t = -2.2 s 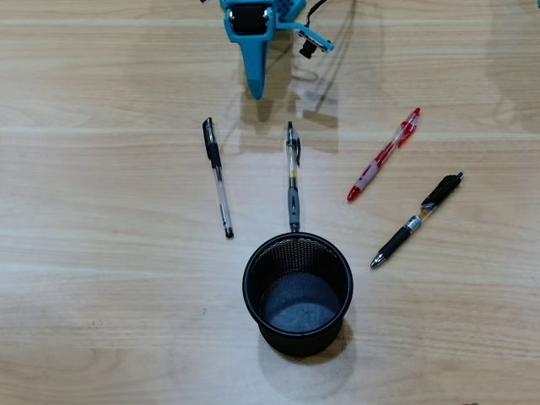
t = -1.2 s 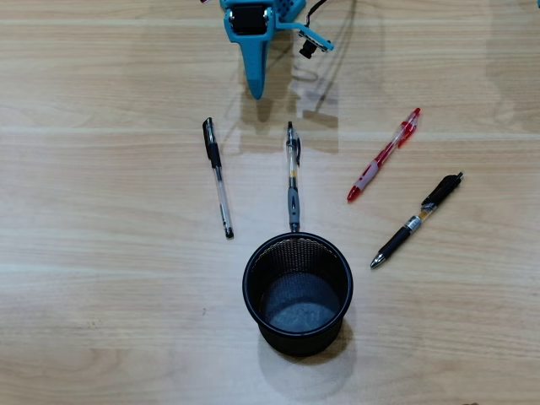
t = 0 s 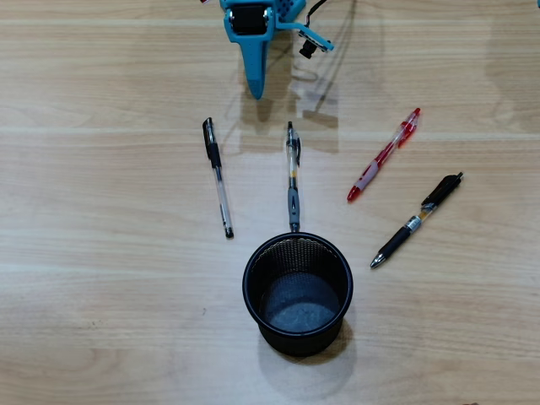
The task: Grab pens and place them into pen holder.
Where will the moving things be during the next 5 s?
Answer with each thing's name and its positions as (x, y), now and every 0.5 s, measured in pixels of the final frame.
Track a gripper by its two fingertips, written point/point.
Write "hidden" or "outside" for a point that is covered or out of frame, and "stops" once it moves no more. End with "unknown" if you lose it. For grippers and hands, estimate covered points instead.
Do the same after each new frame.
clear pen with black cap: (219, 177) (219, 177) (219, 177) (219, 177) (219, 177) (219, 177) (219, 177) hidden (234, 169) (231, 111) (277, 106)
blue robot gripper: (257, 98)/(259, 94) (253, 81)/(256, 80) (251, 79)/(253, 78) (240, 103)/(249, 102) (211, 124)/(228, 122) (194, 156)/(224, 151) (197, 183)/(235, 175) (223, 183)/(239, 179) (226, 181)/(239, 178) (224, 121)/(239, 120) (268, 118)/(288, 115)

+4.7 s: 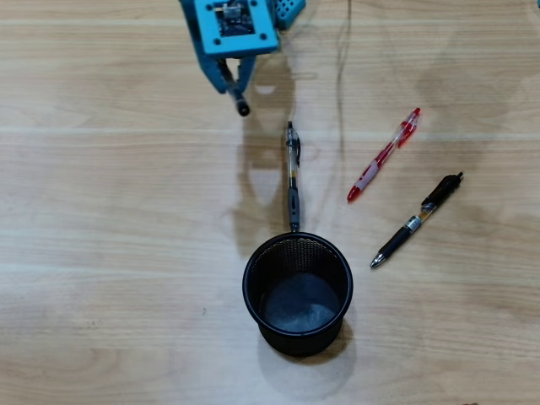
clear pen with black cap: (230, 83) (309, 122) (332, 223) (321, 267) (310, 311) (312, 305) stops
blue robot gripper: (223, 92)/(240, 91) (298, 136)/(320, 132) (323, 235)/(344, 230) (301, 283)/(335, 276) (279, 332)/(327, 322) (278, 195)/(291, 197) (296, 123)/(306, 124) (342, 108)/(351, 107) (321, 126)/(335, 124) (280, 152)/(307, 148) (277, 171)/(311, 164)

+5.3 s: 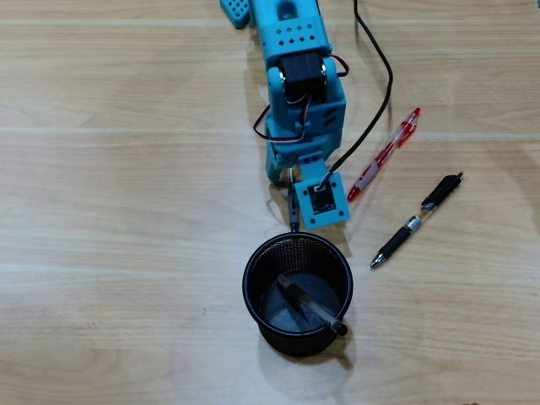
pen with gray grip: (293, 179) (310, 177) (303, 149) (297, 113) (312, 119) (336, 141) (317, 200) (288, 280) (290, 315) (294, 315) (297, 315)
blue robot gripper: (275, 182)/(313, 174) (302, 179)/(314, 175) (294, 157)/(308, 154) (288, 124)/(305, 120) (302, 132)/(322, 128) (325, 161)/(346, 157) (306, 216)/(327, 213) (271, 282)/(298, 279) (260, 287)/(306, 281) (308, 223)/(341, 218) (357, 158)/(375, 156)

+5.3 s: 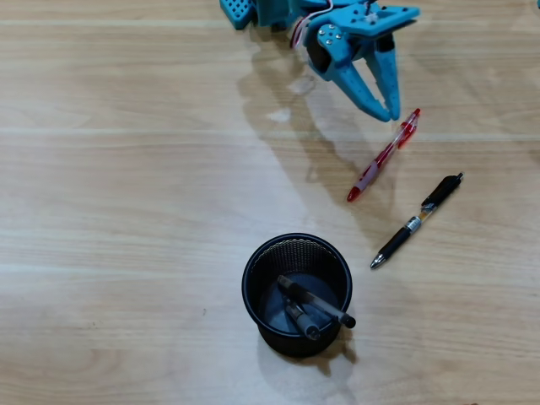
blue robot gripper: (386, 120)/(396, 118) (401, 124)/(409, 122) (413, 111)/(423, 108) (397, 112)/(410, 111) (384, 127)/(404, 126) (368, 136)/(400, 137) (360, 149)/(398, 150) (354, 162)/(396, 163) (359, 165)/(395, 165) (372, 160)/(395, 161) (376, 142)/(390, 143)

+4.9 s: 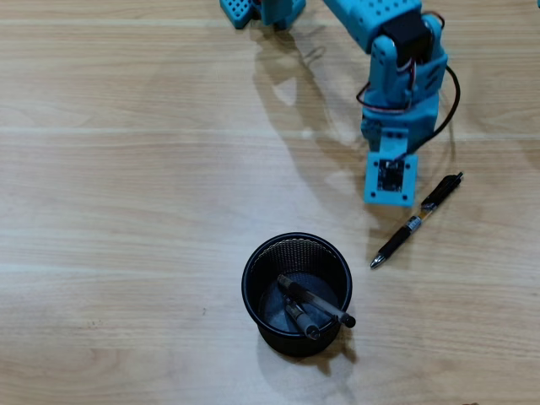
red pen: hidden (374, 101) (382, 129) (355, 184) (319, 246) (295, 290) (275, 305) stops
blue robot gripper: (381, 157)/(395, 158) (365, 115)/(382, 114) (371, 139)/(393, 135) (344, 194)/(367, 189) (308, 255)/(331, 251) (284, 297)/(314, 292) (259, 299)/(316, 290) (353, 178)/(369, 175) (425, 153)/(435, 152) (412, 172)/(437, 169) (399, 191)/(439, 186)

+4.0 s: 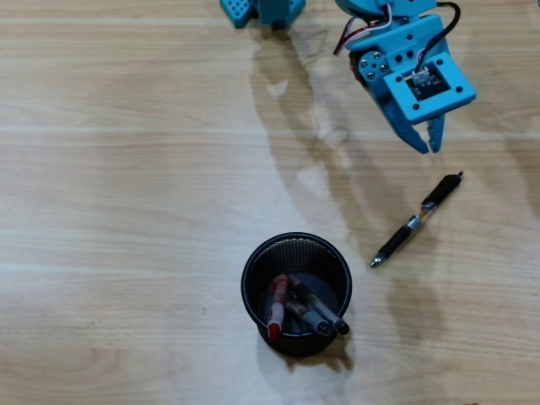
black pen with silver tip: (417, 220) (417, 220) (417, 220) (417, 220) (417, 220) (417, 220) (409, 219) (397, 217) (390, 199) (391, 157) (310, 158)
blue robot gripper: (425, 153)/(435, 152) (412, 172)/(437, 169) (399, 191)/(439, 186) (386, 210)/(441, 203) (389, 210)/(441, 208) (393, 209)/(440, 212) (391, 205)/(428, 208) (384, 199)/(410, 198) (375, 185)/(395, 181) (364, 161)/(387, 152) (293, 172)/(318, 167)

